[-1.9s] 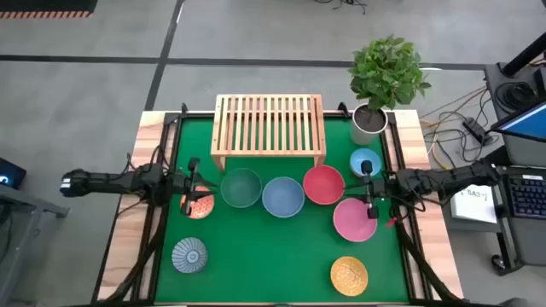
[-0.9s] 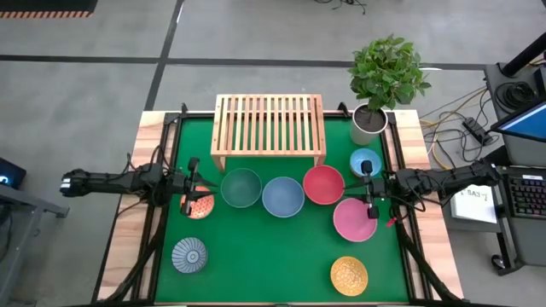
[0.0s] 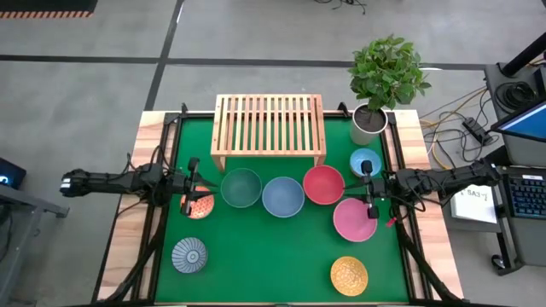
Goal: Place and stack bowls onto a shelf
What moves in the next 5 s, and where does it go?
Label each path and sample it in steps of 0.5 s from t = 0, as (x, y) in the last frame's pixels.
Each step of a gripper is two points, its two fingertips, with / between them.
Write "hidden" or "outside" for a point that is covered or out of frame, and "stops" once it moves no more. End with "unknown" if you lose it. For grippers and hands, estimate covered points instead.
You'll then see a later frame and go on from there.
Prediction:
robot's left gripper: (217, 188)/(216, 192) (217, 188)/(216, 192) (212, 183)/(211, 187) (207, 176)/(205, 180) (214, 183)/(211, 187) (214, 182)/(212, 186) (212, 172)/(210, 176) (216, 167)/(216, 172) (217, 169)/(216, 174) (216, 169)/(215, 173) (211, 167)/(210, 172)
robot's right gripper: (341, 197)/(340, 192) (341, 197)/(340, 192) (342, 202)/(341, 199) (338, 201)/(336, 198) (326, 194)/(327, 191) (328, 192)/(329, 187) (302, 201)/(301, 196) (275, 207)/(275, 202) (255, 203)/(255, 199) (242, 207)/(242, 205) (240, 206)/(240, 197)

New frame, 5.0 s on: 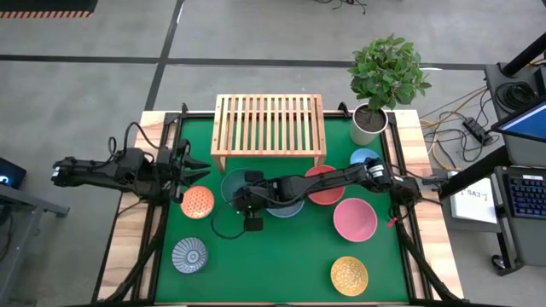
dark green bowl: (241, 188) (241, 188) (238, 190) (237, 153) (244, 119) (245, 117) (245, 115) (242, 116) stops
robot's left gripper: (211, 167)/(210, 172) (210, 166)/(210, 171) (210, 166)/(209, 171) (208, 165)/(208, 170) (207, 164)/(207, 169) (207, 164)/(206, 169) (207, 164)/(206, 169) (207, 164)/(206, 169) (207, 164)/(207, 169) (211, 157)/(211, 161) (221, 162)/(222, 166)
robot's right gripper: (240, 206)/(240, 197) (244, 211)/(244, 202) (239, 211)/(239, 211) (235, 175)/(235, 175) (238, 138)/(238, 138) (239, 134)/(239, 134) (240, 135)/(240, 135) (238, 140)/(240, 131) (241, 136)/(243, 125) (265, 163)/(264, 152) (292, 184)/(290, 172)

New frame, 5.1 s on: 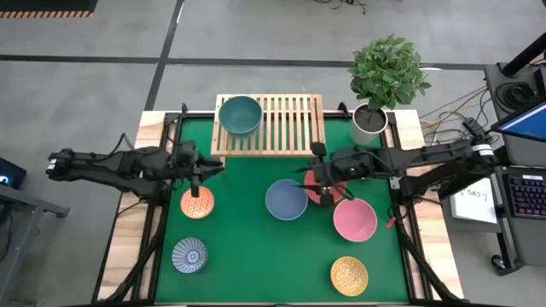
orange patterned bowl: (197, 202) (197, 202) (197, 202) (206, 200) (220, 197) (234, 194) (265, 164) (289, 136) (289, 115) (287, 104) (290, 109)
robot's left gripper: (224, 165)/(225, 168) (222, 193)/(224, 196) (208, 208)/(215, 213) (212, 207)/(217, 211) (215, 211)/(215, 211) (236, 214)/(236, 214) (278, 191)/(278, 191) (283, 152)/(283, 152) (286, 130)/(286, 130) (286, 121)/(286, 122) (290, 123)/(290, 124)
robot's right gripper: (296, 185)/(294, 173) (315, 182)/(314, 171) (317, 183)/(316, 171) (317, 183)/(316, 171) (317, 183)/(316, 171) (317, 183)/(316, 171) (318, 183)/(317, 172) (329, 184)/(327, 172) stops

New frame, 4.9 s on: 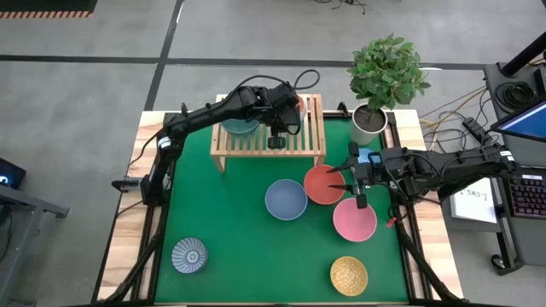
red bowl: (324, 185) (324, 185) (324, 185) (324, 185) (324, 185) (324, 185) (324, 185) (324, 185) (323, 182) (318, 177) (281, 156)
robot's left gripper: (289, 123)/(289, 125) (290, 123)/(290, 125) (283, 121)/(283, 129) (278, 133)/(278, 142) (269, 164)/(268, 174) (244, 165)/(245, 174) (217, 151)/(220, 159) (211, 148)/(213, 157) stops
robot's right gripper: (327, 186)/(326, 174) (327, 186)/(326, 174) (327, 186)/(326, 174) (322, 188)/(320, 177) (314, 191)/(314, 181) (306, 190)/(307, 180) (311, 203)/(313, 194) (315, 206)/(317, 196) (317, 202)/(317, 202) (316, 201)/(316, 201) (279, 190)/(279, 190)

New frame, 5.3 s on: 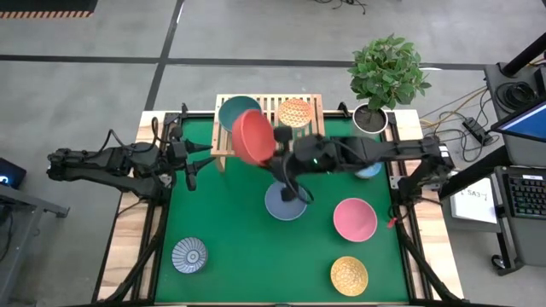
red bowl: (253, 137) (252, 102) (250, 105) (250, 112) (242, 117) stops
robot's right gripper: (258, 162)/(258, 162) (251, 126)/(251, 126) (249, 128)/(249, 128) (248, 130)/(248, 127) (245, 129)/(246, 122) (241, 122)/(241, 119) (241, 123)/(241, 123) (249, 101)/(249, 101) (251, 99)/(251, 99) (251, 97)/(251, 97) (250, 112)/(250, 112)

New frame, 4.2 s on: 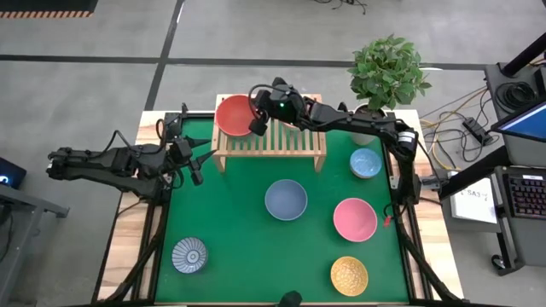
blue and white striped bowl: (189, 255) (189, 255) (189, 255) (189, 255) (189, 255) (189, 255) (189, 255) hidden hidden (197, 240) (232, 209)
robot's left gripper: (213, 141)/(216, 149) (213, 141)/(216, 149) (215, 144)/(218, 153) (235, 173)/(236, 181) (234, 202)/(236, 207) (217, 237)/(223, 242) (197, 262)/(205, 266) (202, 260)/(209, 264) (207, 261)/(207, 262) (207, 259)/(207, 259) (236, 229)/(236, 229)
robot's right gripper: (251, 99)/(251, 99) (250, 97)/(250, 97) (259, 136)/(259, 136) (295, 177)/(295, 177) (315, 173)/(315, 173) (320, 171)/(320, 171) stops

